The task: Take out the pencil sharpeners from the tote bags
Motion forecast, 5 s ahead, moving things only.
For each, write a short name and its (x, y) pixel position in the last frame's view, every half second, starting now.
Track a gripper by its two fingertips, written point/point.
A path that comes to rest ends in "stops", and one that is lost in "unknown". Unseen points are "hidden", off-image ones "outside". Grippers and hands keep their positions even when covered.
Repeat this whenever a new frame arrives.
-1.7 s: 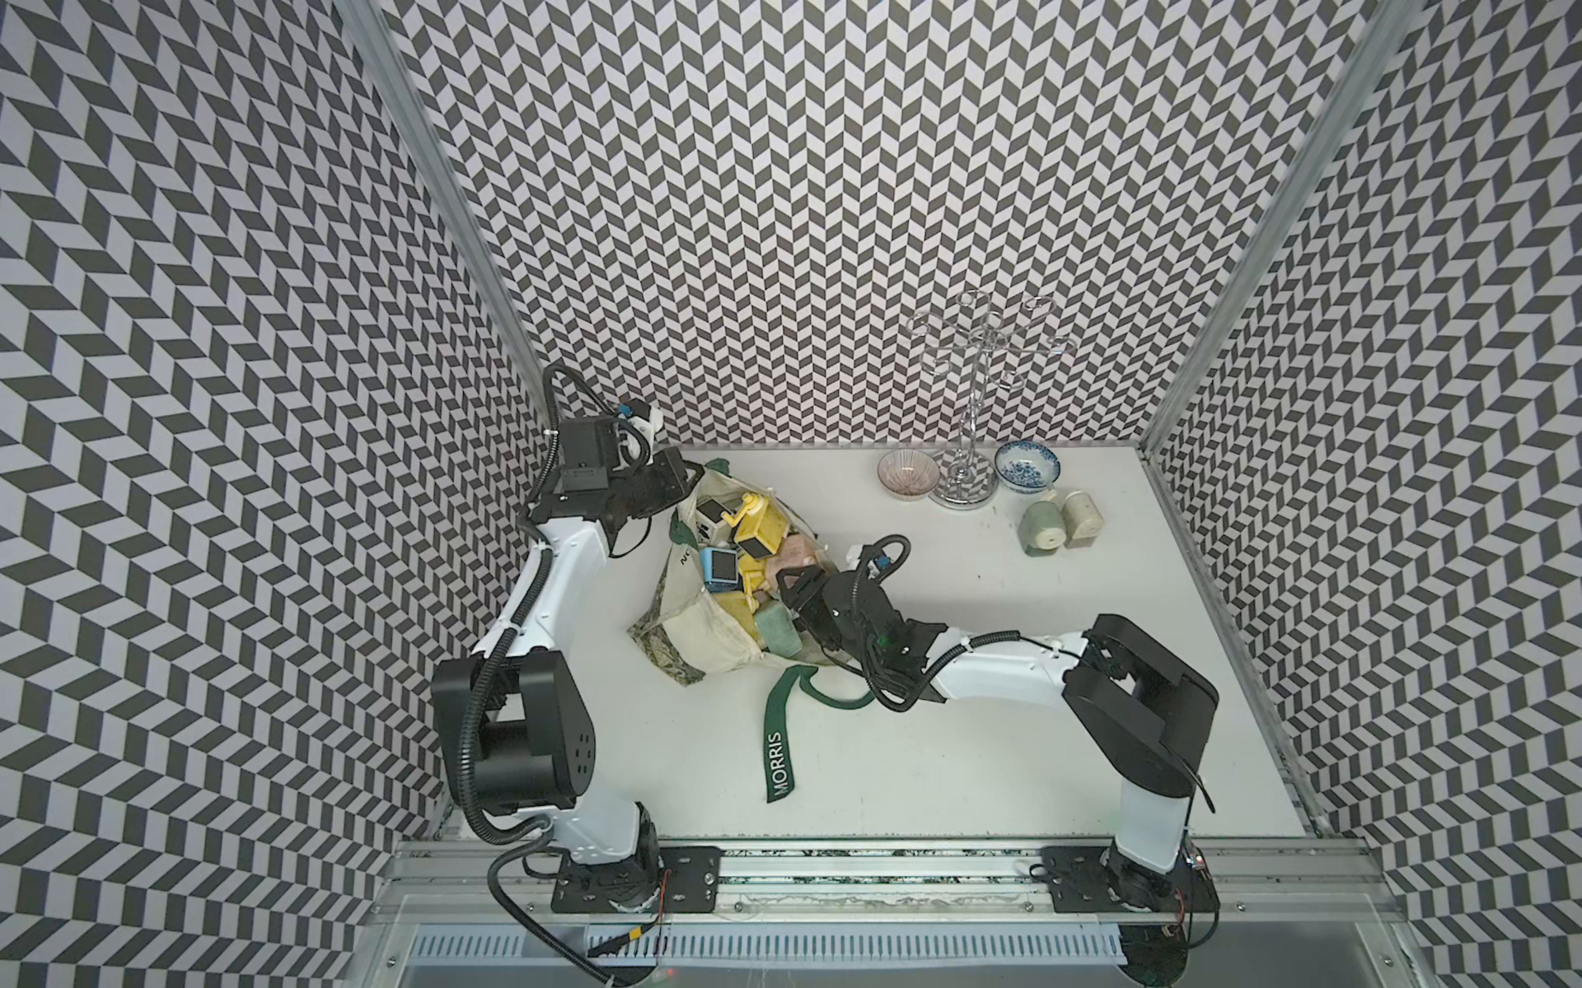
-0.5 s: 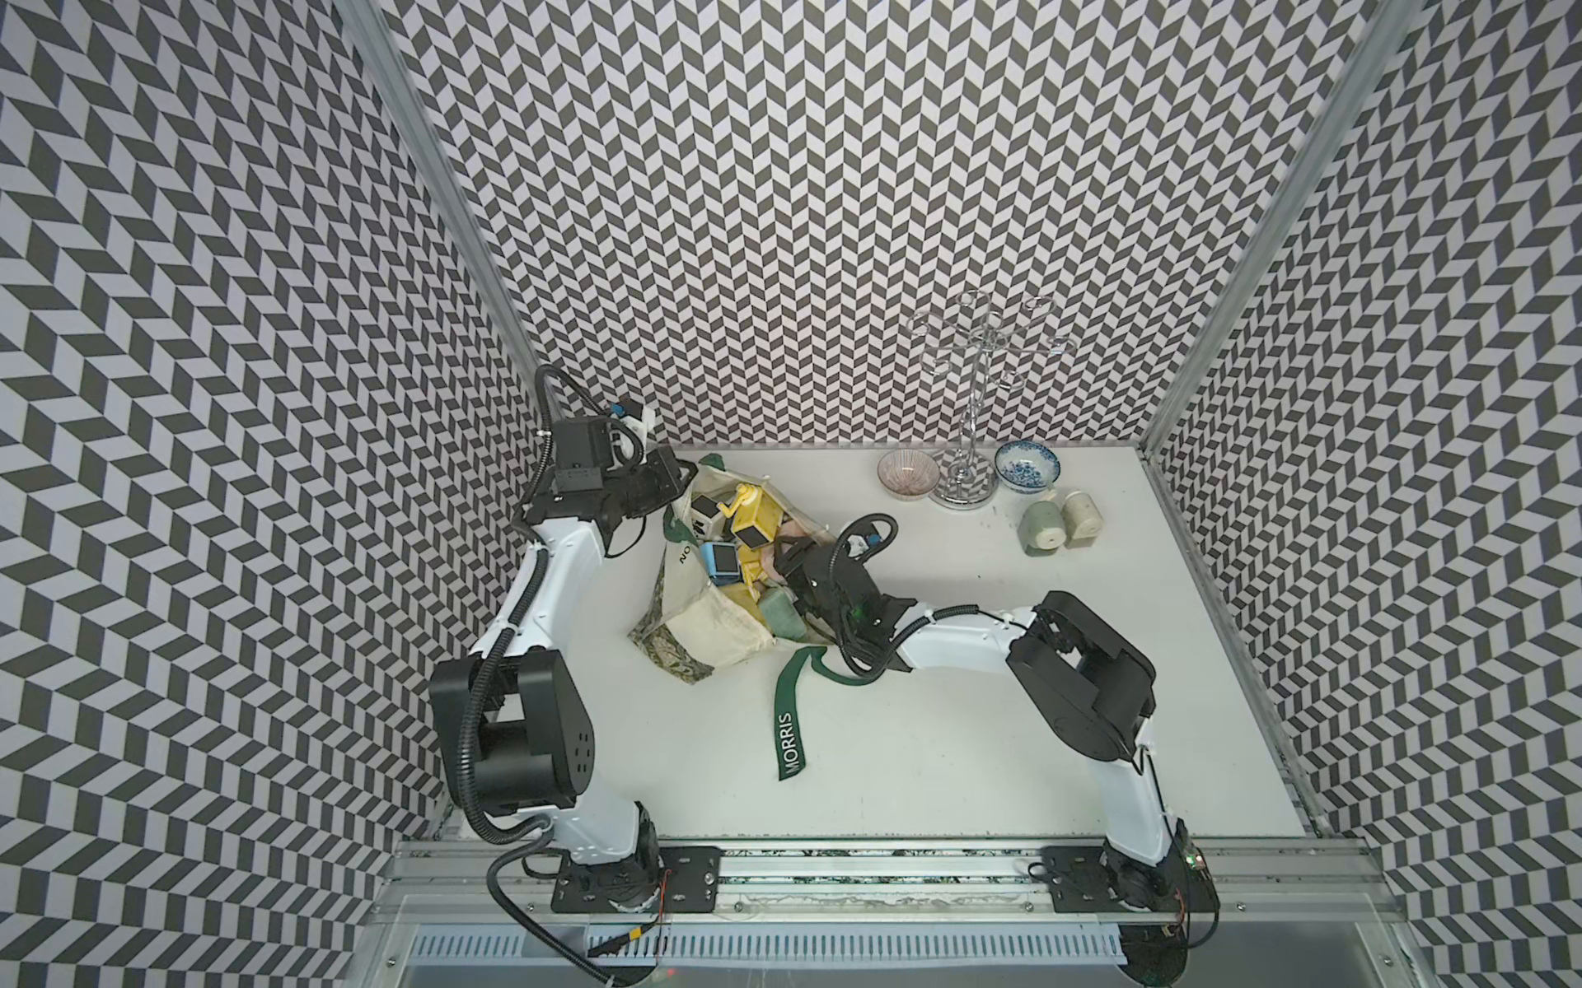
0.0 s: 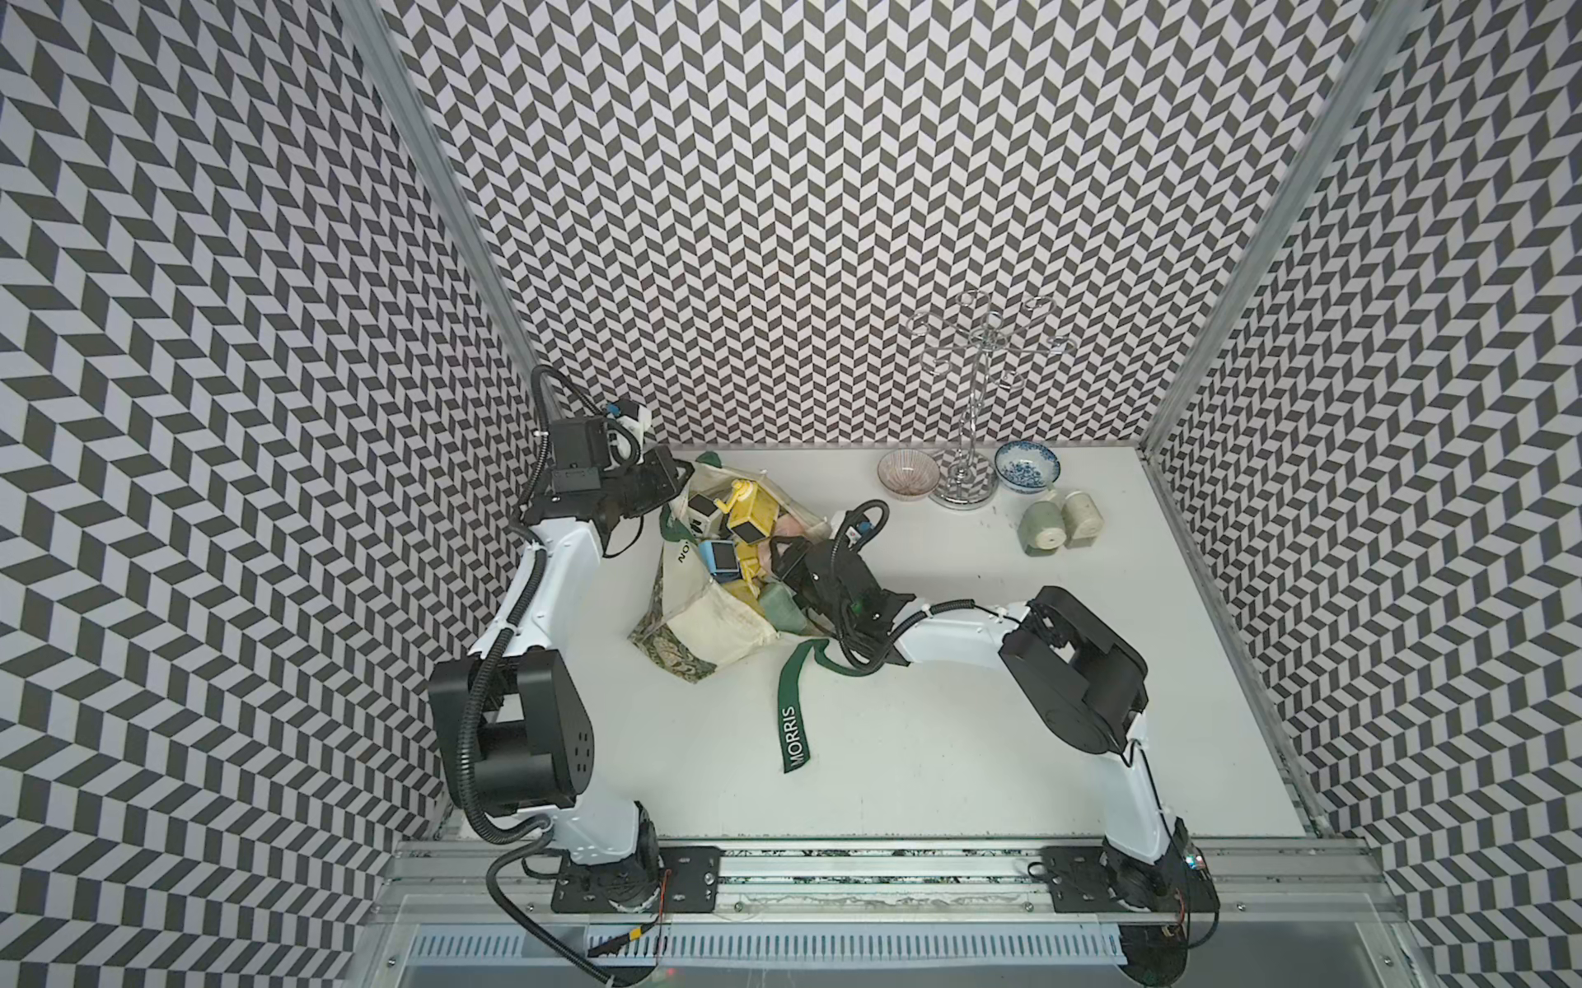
pink pencil sharpener: (794, 536) (800, 543) (807, 549) (813, 553) (811, 555) (809, 582) (816, 595) (826, 573) (845, 553) (902, 542) (960, 531)
right gripper: (771, 551)/(803, 536) (788, 582)/(799, 550) (803, 604)/(800, 559) (813, 601)/(817, 560) (809, 627)/(812, 577) (806, 636)/(815, 589) (813, 632)/(825, 588) (822, 607)/(836, 566) (839, 585)/(857, 547) (892, 568)/(913, 540) (946, 552)/(970, 532)

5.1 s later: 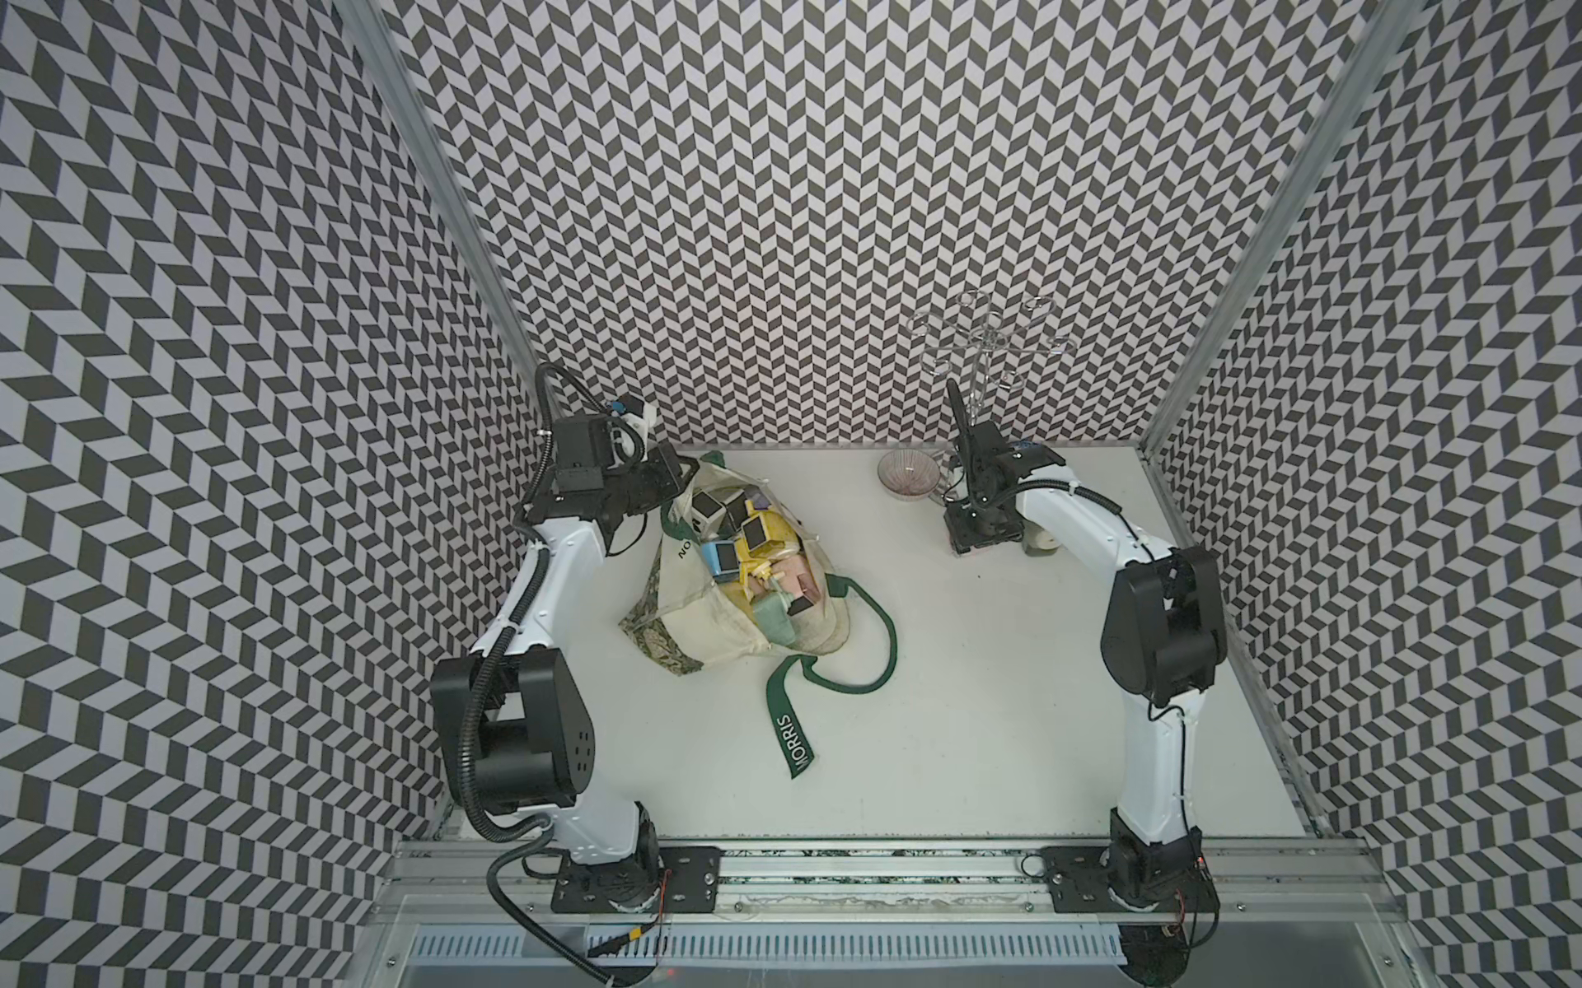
right gripper: (957, 548)/(981, 531) (974, 538)/(1001, 526) (979, 541)/(1009, 529) (982, 547)/(1012, 533) (982, 548)/(1012, 536) (977, 542)/(1009, 532) (970, 543)/(1011, 533) (983, 543)/(997, 512) (957, 570)/(944, 533) (932, 605)/(917, 559) (821, 608)/(844, 585)

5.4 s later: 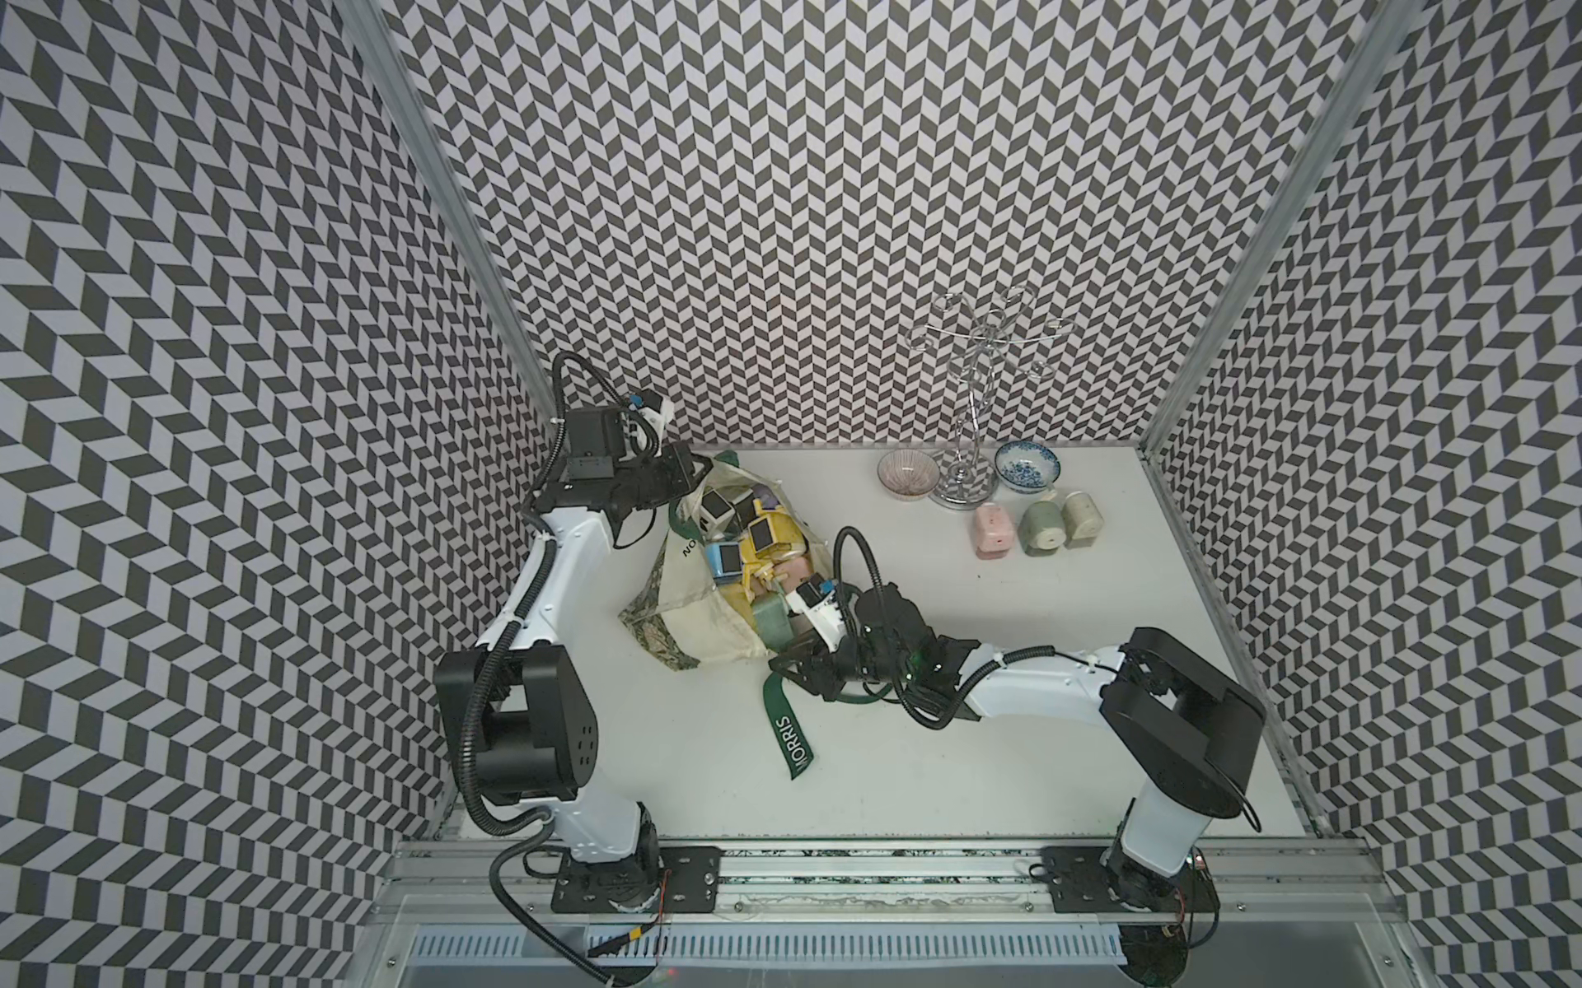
mint green pencil sharpener: (771, 622) (751, 643) (739, 657) (739, 659) (737, 651) (738, 650) (739, 659) (751, 663) (779, 652) (863, 576) (928, 534)
yellow and white pencil sharpener: (737, 603) (713, 618) (702, 635) (702, 637) (702, 635) (706, 638) (709, 646) (718, 656) stops
right gripper: (771, 667)/(798, 642) (733, 701)/(763, 679) (744, 652)/(766, 617) (729, 645)/(754, 617) (723, 659)/(750, 632) (725, 664)/(752, 638) (732, 683)/(751, 648) (737, 690)/(757, 652) (772, 676)/(784, 637) (856, 595)/(875, 566) (913, 545)/(941, 529)

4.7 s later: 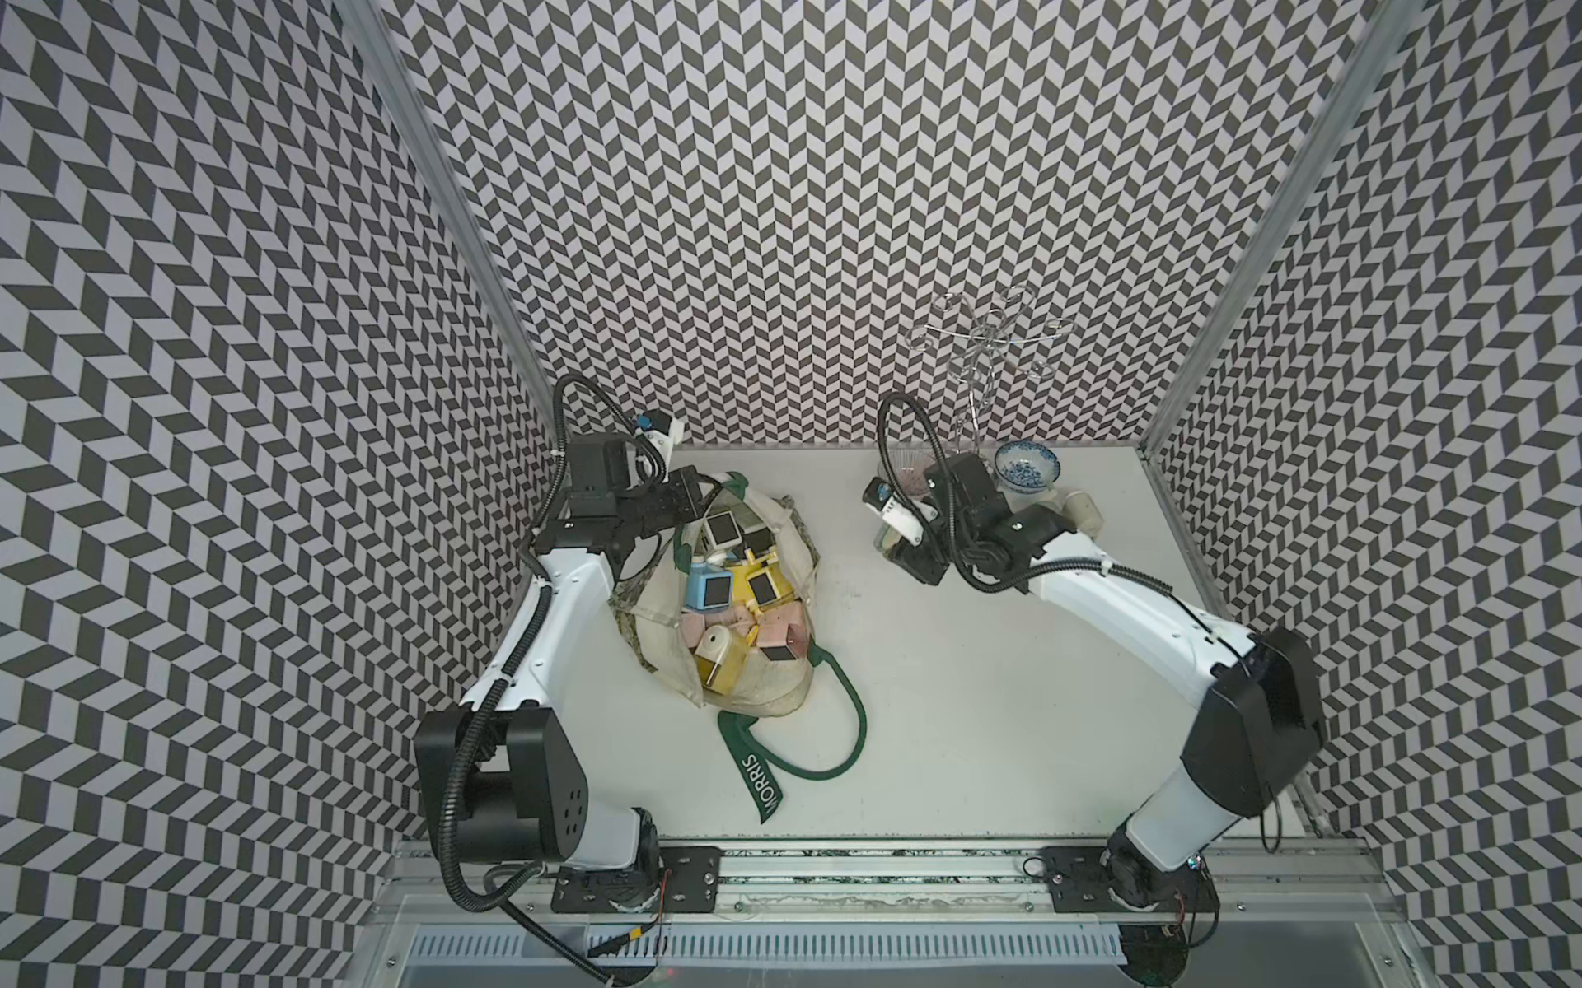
mint green pencil sharpener: (900, 541) (942, 531) (951, 536) (956, 538) (952, 538) hidden hidden (952, 534) stops
right gripper: (890, 558)/(915, 534) (925, 538)/(954, 526) (931, 543)/(968, 531) (937, 543)/(974, 531) (932, 539)/(974, 529) (907, 577)/(914, 555) (879, 617)/(850, 584) (781, 668)/(806, 638) (744, 674)/(773, 645) (732, 674)/(761, 647) (722, 674)/(750, 649)

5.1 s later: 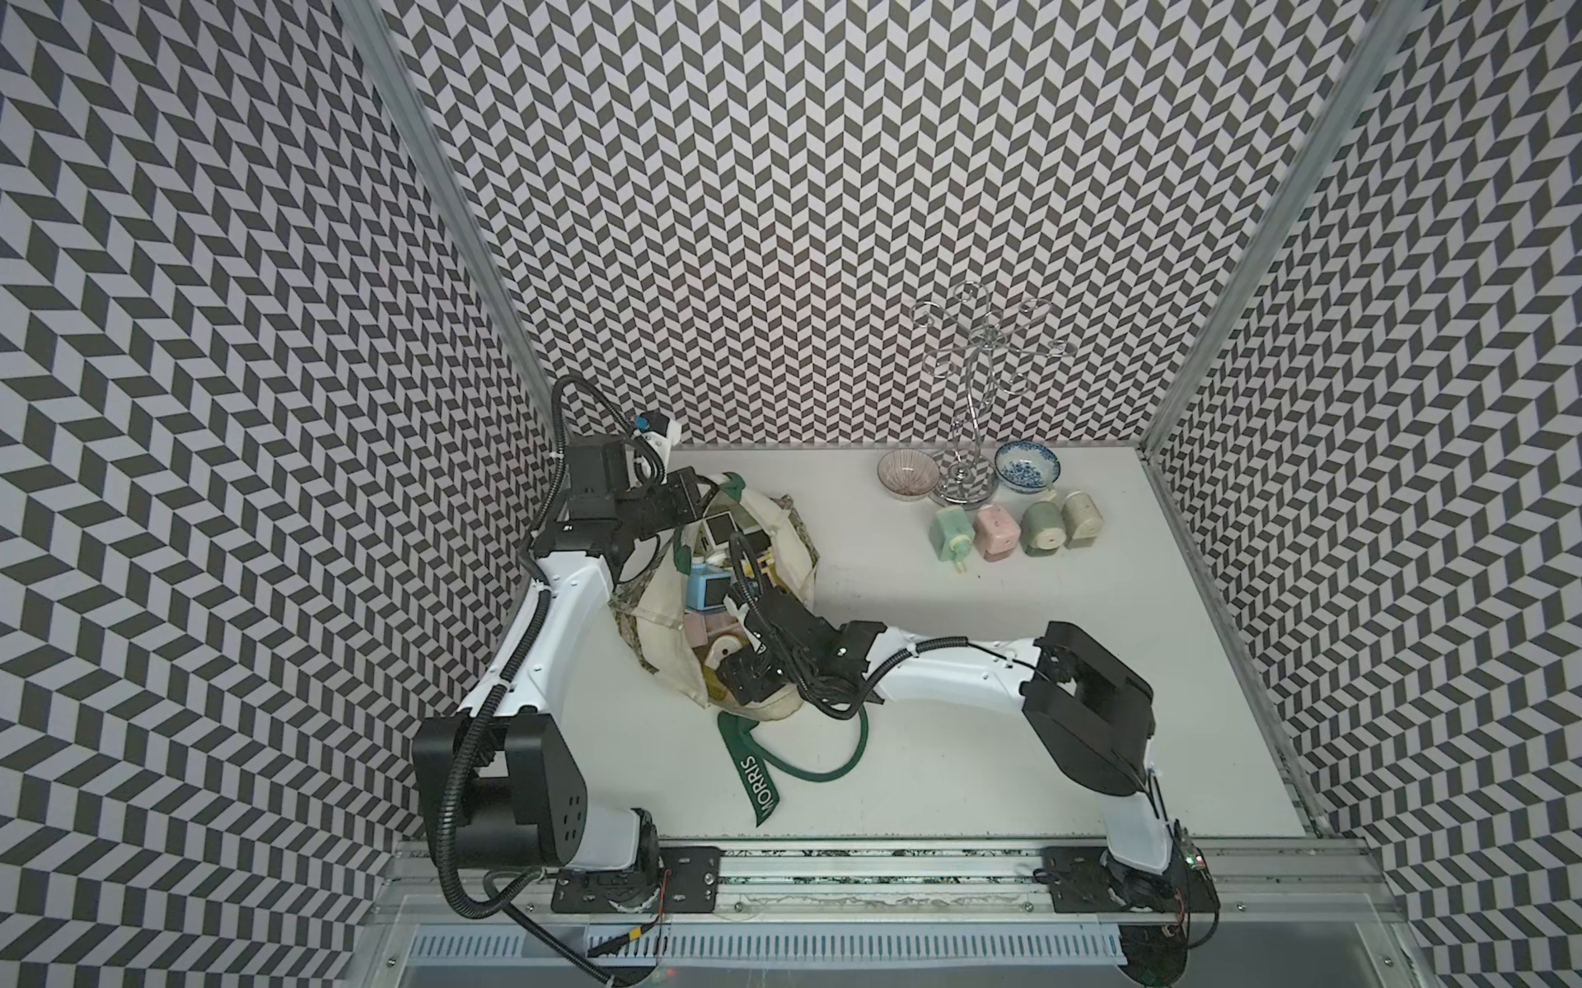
right gripper: (719, 674)/(747, 650) (719, 675)/(745, 646) (719, 676)/(743, 642) (725, 675)/(747, 639) (738, 669)/(759, 637) (751, 664)/(771, 635) (748, 655)/(771, 626) (732, 642)/(757, 611) stops

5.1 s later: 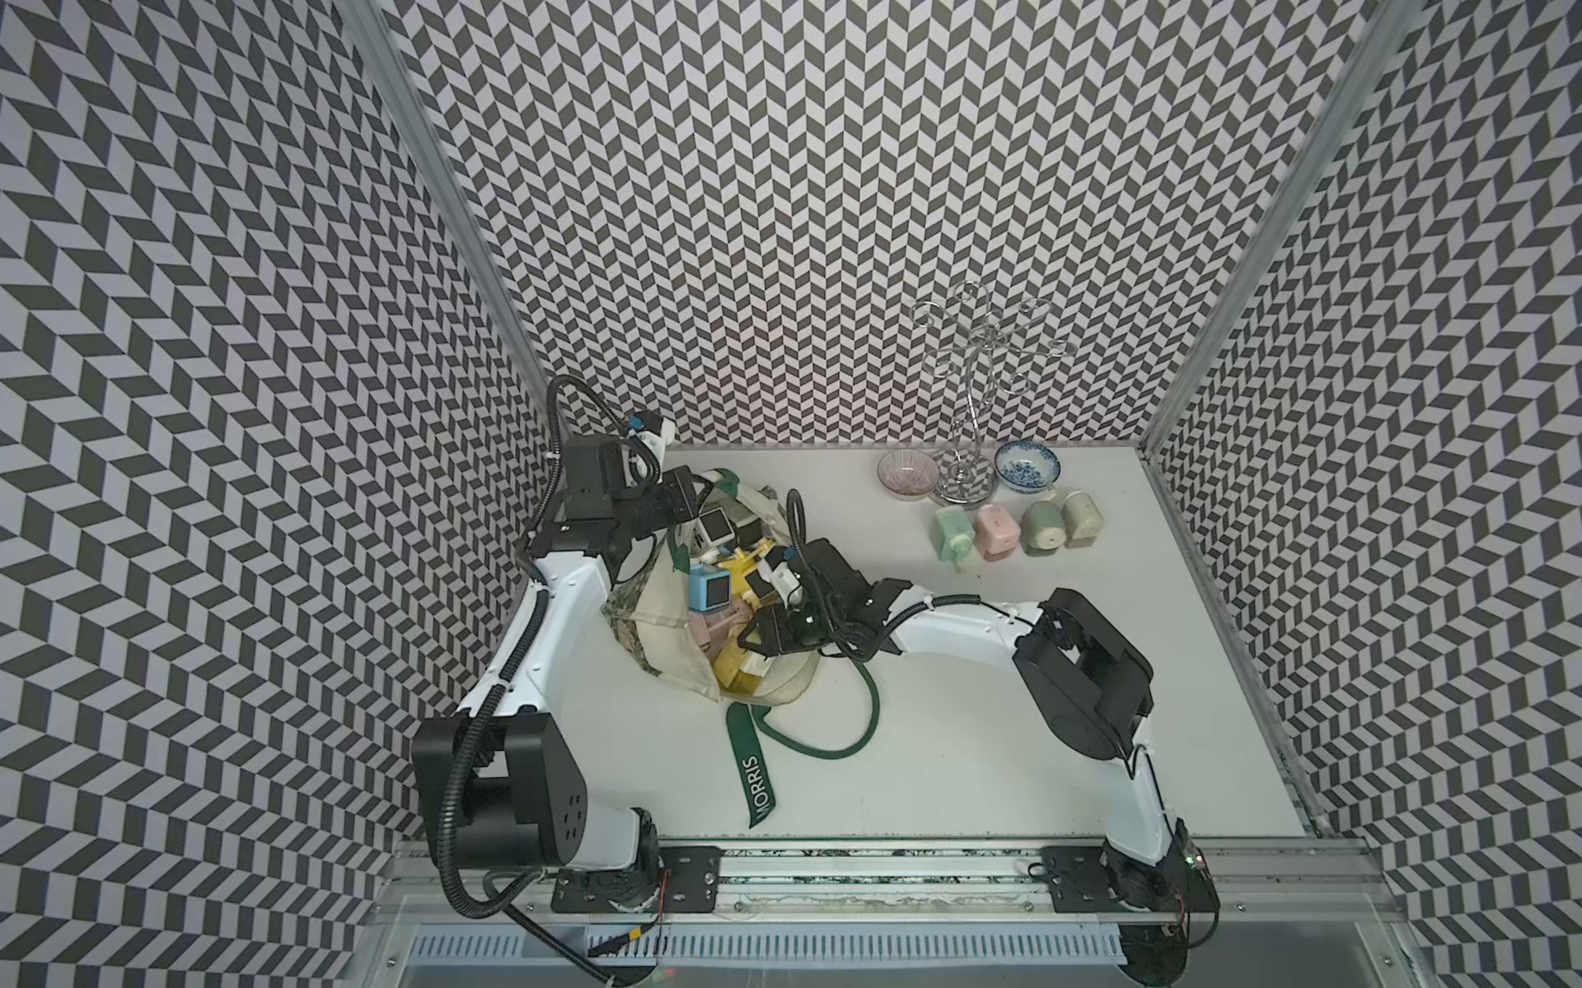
yellow and white pencil sharpener: (737, 662) (730, 657) (764, 613) (801, 565) (840, 524) (896, 528) (917, 524) stops
right gripper: (739, 647)/(759, 615) (735, 656)/(754, 624) (768, 620)/(790, 590) (804, 580)/(829, 553) (841, 546)/(866, 521) (887, 551)/(888, 517) (907, 548)/(904, 514) (907, 548)/(903, 513) (914, 545)/(913, 506) (874, 577)/(884, 535) (762, 645)/(792, 608)

